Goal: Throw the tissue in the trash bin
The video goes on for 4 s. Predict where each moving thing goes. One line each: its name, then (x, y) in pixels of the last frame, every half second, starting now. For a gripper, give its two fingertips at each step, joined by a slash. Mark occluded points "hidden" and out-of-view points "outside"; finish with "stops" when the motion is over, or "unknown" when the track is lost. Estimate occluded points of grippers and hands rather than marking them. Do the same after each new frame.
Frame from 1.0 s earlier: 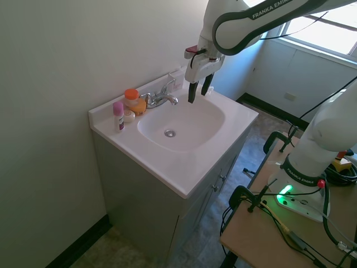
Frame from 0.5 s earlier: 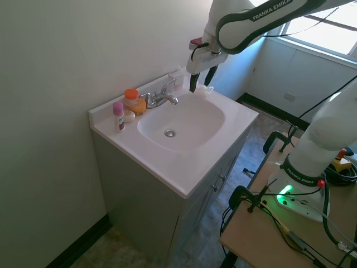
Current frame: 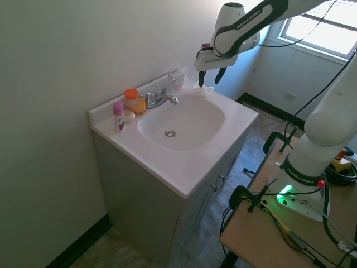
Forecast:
crumpled white tissue: (204, 90) (204, 90) (204, 90) (203, 90) (211, 88) (221, 86) (228, 88) (223, 95) hidden
gripper: (216, 82)/(202, 85) (210, 86)/(196, 88) (210, 89)/(195, 91) (208, 91)/(198, 92) (205, 91)/(201, 92) (209, 80)/(209, 80) (229, 86)/(229, 86) (223, 95)/(223, 95) (224, 95)/(221, 95)

